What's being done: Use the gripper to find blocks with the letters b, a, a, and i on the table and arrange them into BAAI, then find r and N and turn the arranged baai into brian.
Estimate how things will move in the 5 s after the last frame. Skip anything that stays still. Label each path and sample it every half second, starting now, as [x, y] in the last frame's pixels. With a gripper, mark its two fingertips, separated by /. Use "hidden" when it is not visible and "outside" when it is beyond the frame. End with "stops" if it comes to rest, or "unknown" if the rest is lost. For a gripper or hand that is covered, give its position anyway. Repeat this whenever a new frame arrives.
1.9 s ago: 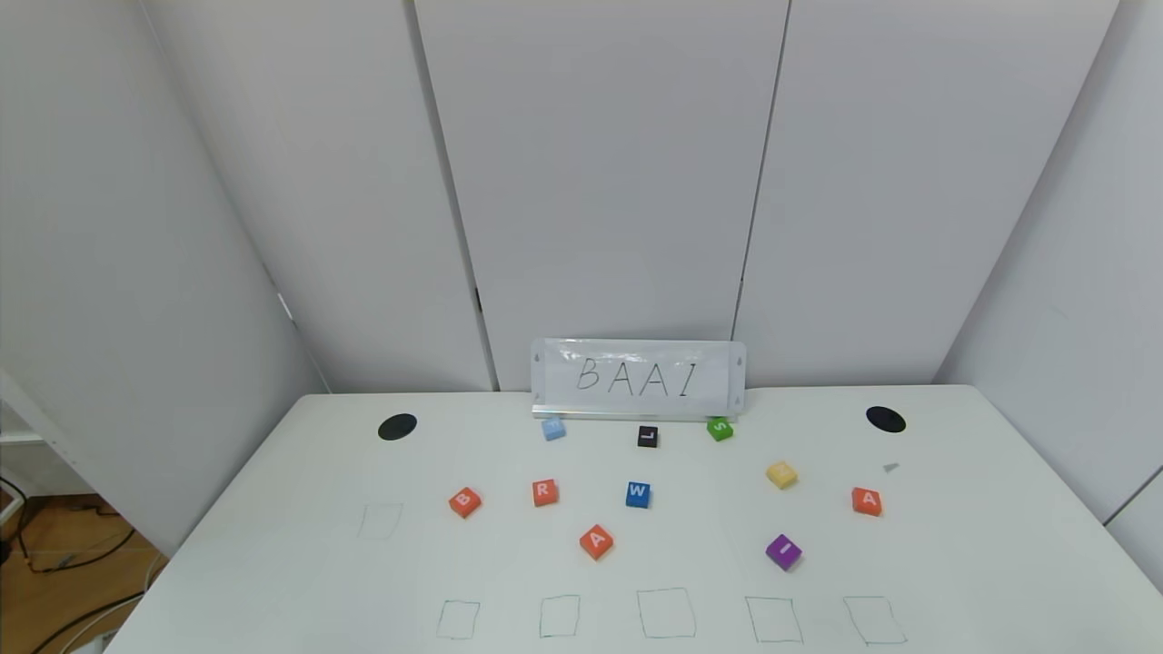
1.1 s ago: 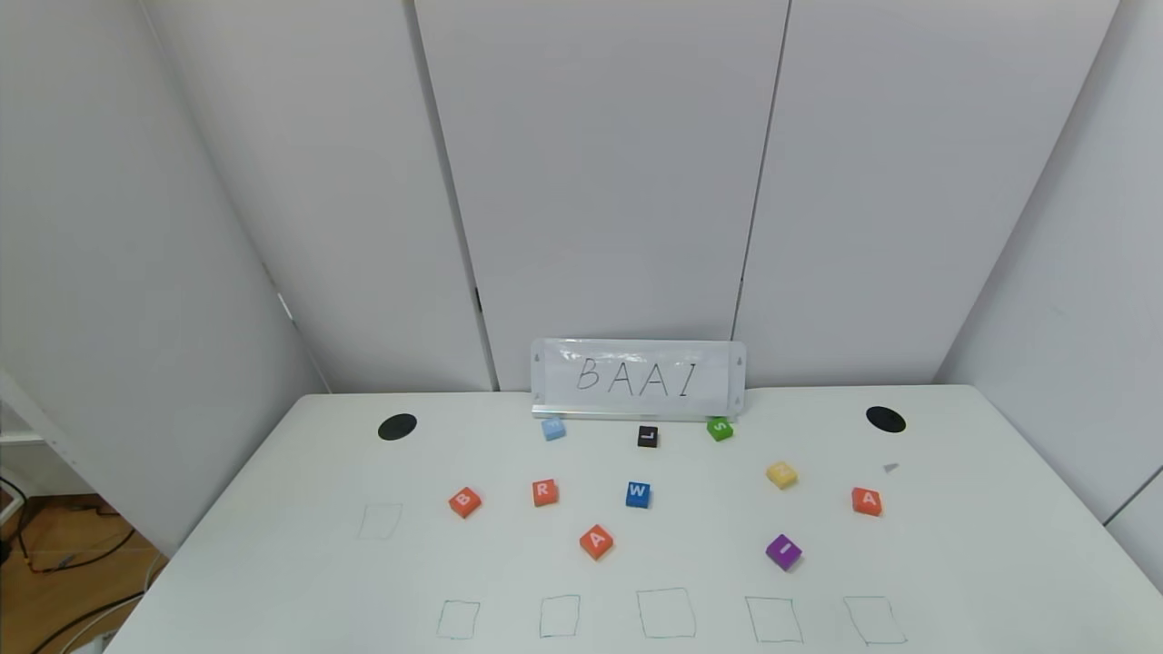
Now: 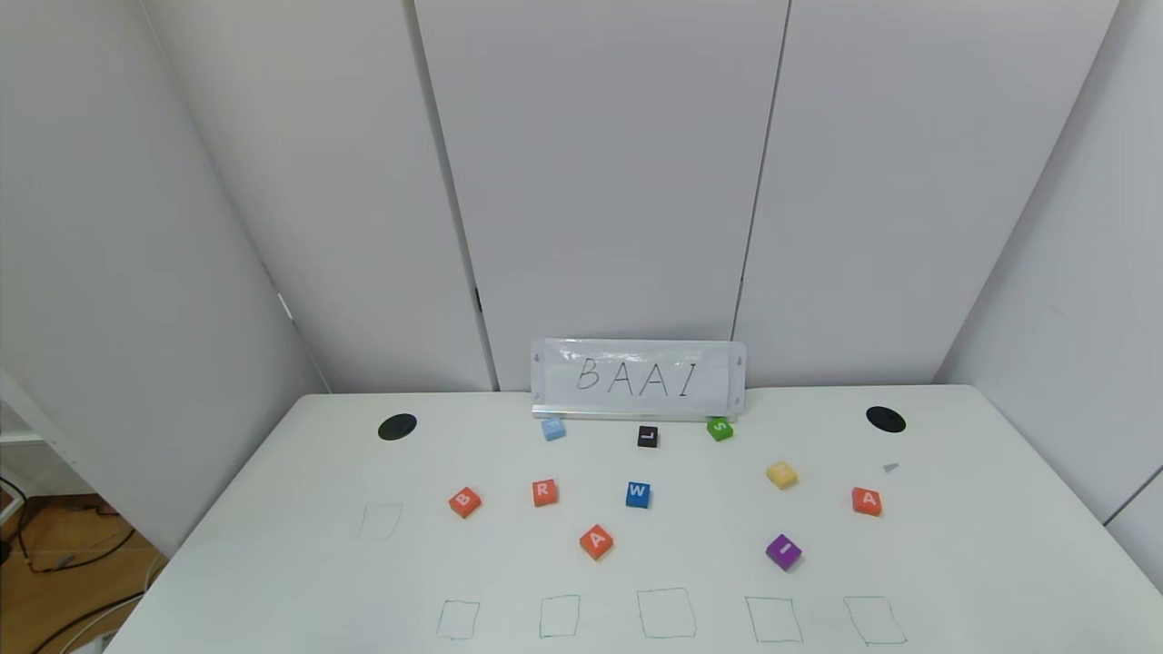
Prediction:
robot's left gripper: outside outside outside outside [74, 299]/[217, 293] [255, 353]/[356, 350] [335, 414]/[425, 411] [381, 465]/[470, 445] [407, 498]/[488, 454] [418, 509]/[487, 458] [412, 524]/[479, 474]
robot's right gripper: outside outside outside [1158, 284]/outside [1119, 302]/outside [986, 345]/[1090, 369] [930, 387]/[1024, 409] [912, 403]/[1003, 425] stops

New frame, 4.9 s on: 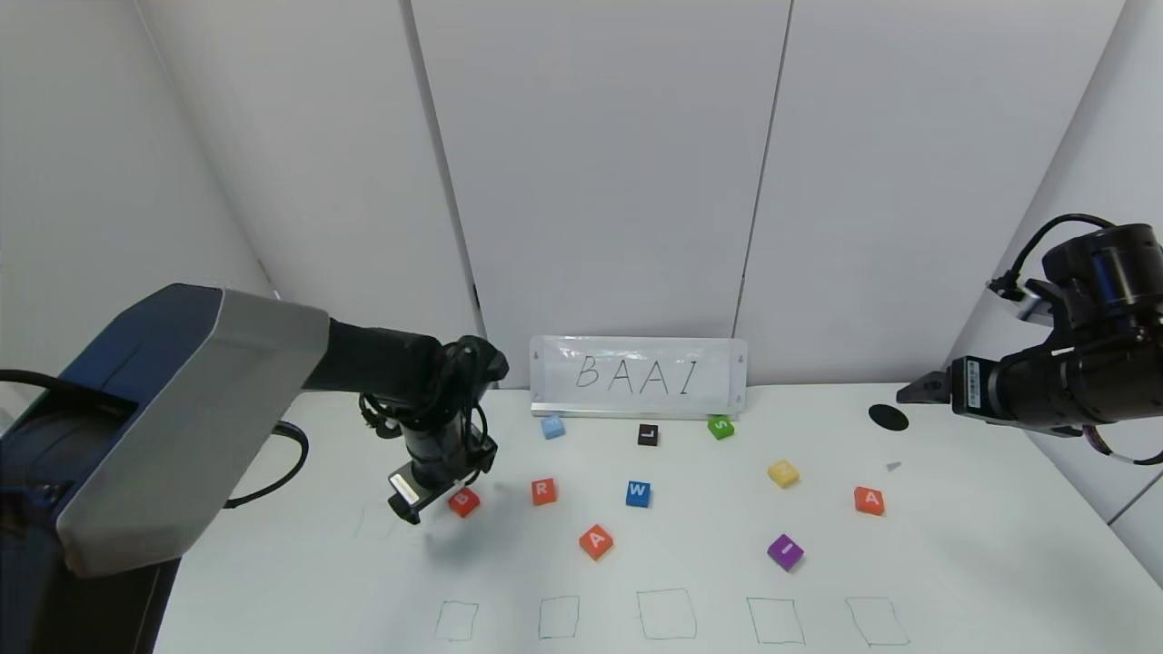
orange-red B block: [465, 501] [465, 501] [465, 501] [465, 501] [463, 503] [460, 505] [454, 514] [441, 554] hidden hidden hidden
robot's left gripper: [414, 520]/[480, 470] [421, 528]/[485, 479] [426, 530]/[489, 482] [433, 525]/[482, 488] [450, 514]/[468, 501] [448, 515]/[466, 501] [440, 521]/[462, 508] [434, 544]/[460, 533] [425, 585]/[452, 581] [430, 614]/[456, 612] [429, 626]/[455, 625]

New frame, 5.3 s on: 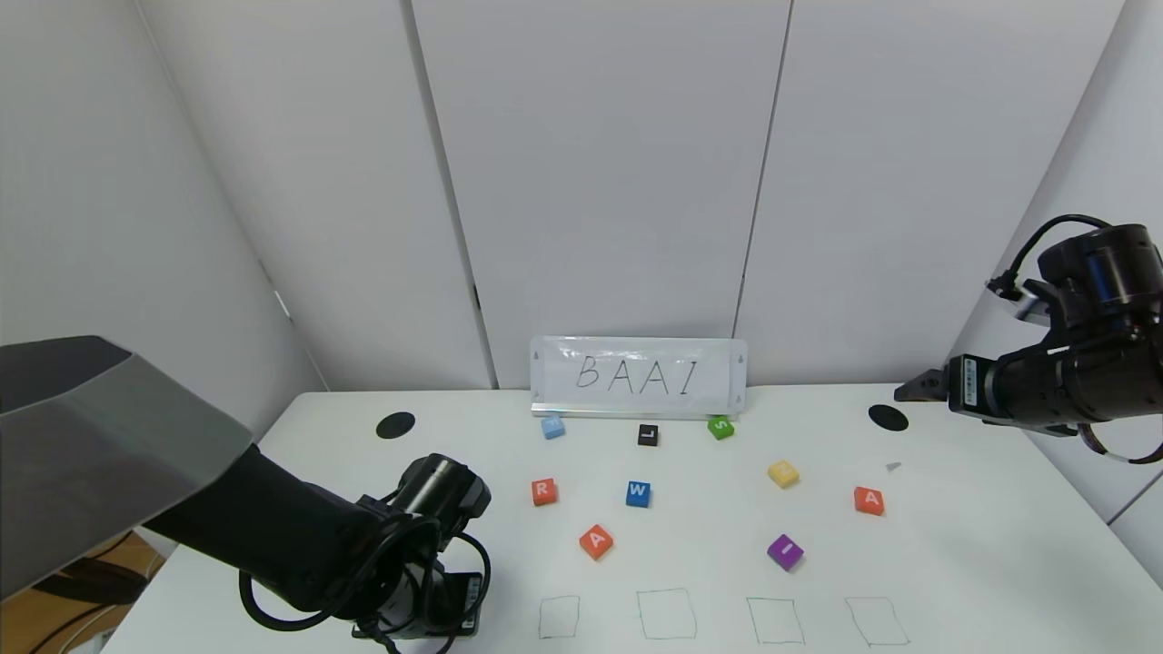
robot's left gripper: [430, 628]/[455, 627] [434, 632]/[460, 631] [436, 635]/[462, 635] [437, 635]/[463, 634] [438, 633]/[463, 633] [438, 631]/[463, 630] [420, 632]/[480, 630] [409, 628]/[487, 624] [398, 608]/[486, 603] [375, 582]/[473, 582] [402, 538]/[504, 539]

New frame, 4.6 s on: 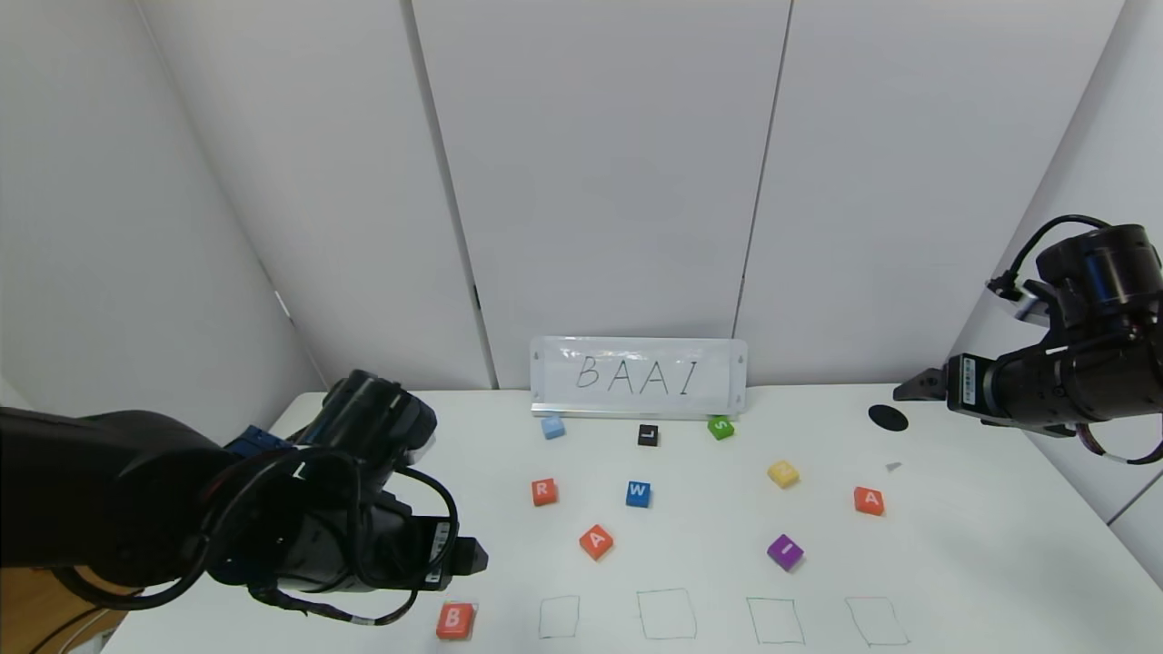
robot's left gripper: [377, 572]/[475, 573] [412, 529]/[516, 529] [495, 498]/[597, 492] [545, 497]/[635, 469] [552, 514]/[628, 477] [549, 530]/[619, 492] [544, 545]/[612, 507] [541, 560]/[609, 521] [545, 568]/[613, 529] [542, 567]/[610, 527] [564, 559]/[591, 543]

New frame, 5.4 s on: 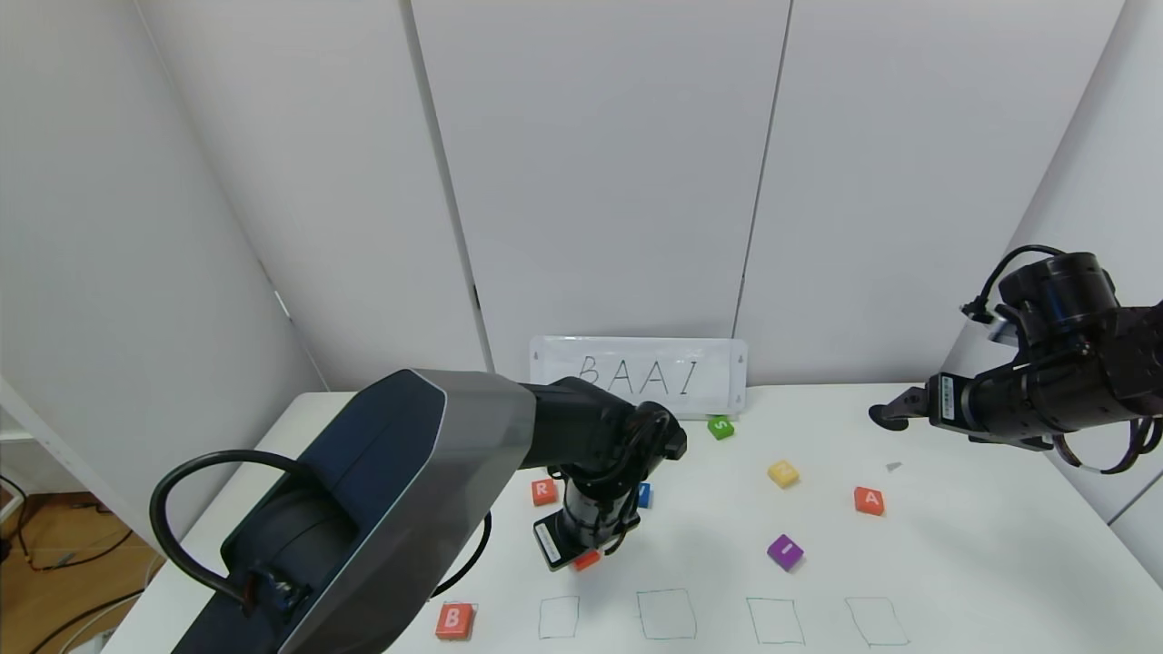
orange-red A block: [583, 556] [568, 557] [558, 568] [547, 612] [549, 627] [553, 627] [556, 623] stops
robot's left gripper: [570, 557]/[589, 547] [556, 561]/[576, 551] [544, 563]/[567, 554] [532, 612]/[558, 609] [536, 627]/[562, 627] [540, 627]/[565, 627] [543, 624]/[567, 625] [545, 620]/[569, 621] [546, 617]/[570, 617] [530, 619]/[582, 620] [519, 618]/[593, 619]

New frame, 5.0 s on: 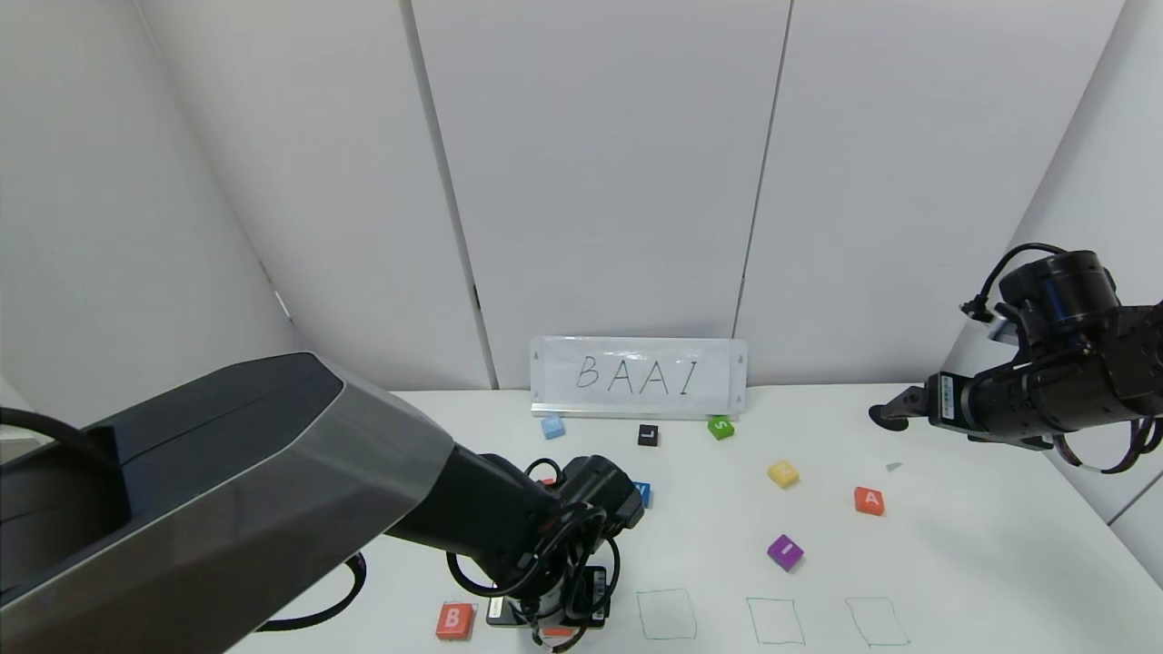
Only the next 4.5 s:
robot's left gripper: [519, 618]/[593, 619] [512, 604]/[596, 606] [488, 542]/[577, 550] [440, 461]/[531, 472] [410, 431]/[505, 437] [405, 424]/[501, 430] [406, 423]/[502, 429] [410, 428]/[504, 435] stops
robot's right gripper: [893, 420]/[980, 444] [895, 417]/[983, 441] [894, 416]/[982, 442] [891, 419]/[979, 445] [887, 437]/[974, 470] [869, 487]/[955, 519] [860, 498]/[944, 526] [849, 495]/[930, 521] stops

